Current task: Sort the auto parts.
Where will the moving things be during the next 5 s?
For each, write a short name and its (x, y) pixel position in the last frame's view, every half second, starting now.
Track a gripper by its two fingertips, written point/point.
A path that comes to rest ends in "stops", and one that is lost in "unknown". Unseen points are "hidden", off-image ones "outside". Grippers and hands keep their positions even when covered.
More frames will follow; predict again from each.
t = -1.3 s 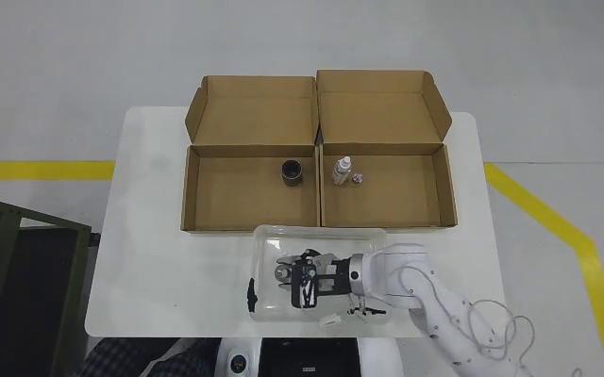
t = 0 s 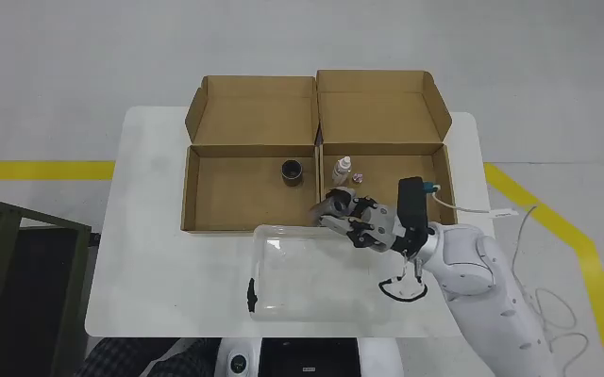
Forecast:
silver metal cylindrical part: (334, 205) (321, 201) (308, 197) (293, 193) hidden hidden hidden hidden hidden (290, 205) (290, 205)
robot's right gripper: (321, 217)/(326, 199) (321, 209)/(326, 192) (300, 205)/(307, 189) (280, 201)/(289, 185) (277, 200)/(285, 186) (277, 205)/(284, 190) (279, 208)/(285, 194) (278, 210)/(286, 193) (271, 212)/(281, 189) (273, 204)/(288, 178) (326, 205)/(348, 178)

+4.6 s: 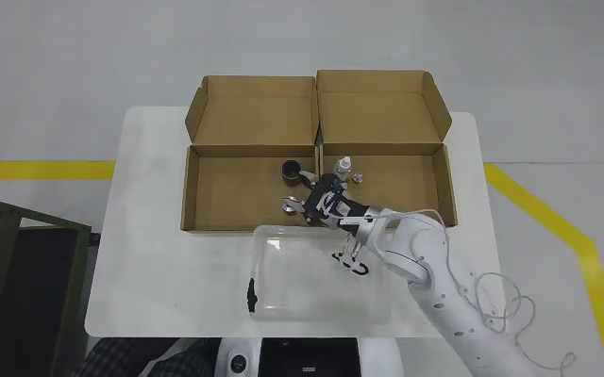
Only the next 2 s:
robot's right gripper: (283, 203)/(298, 176) (337, 206)/(359, 180) (384, 215)/(420, 186) (415, 232)/(469, 201) (421, 241)/(474, 208)

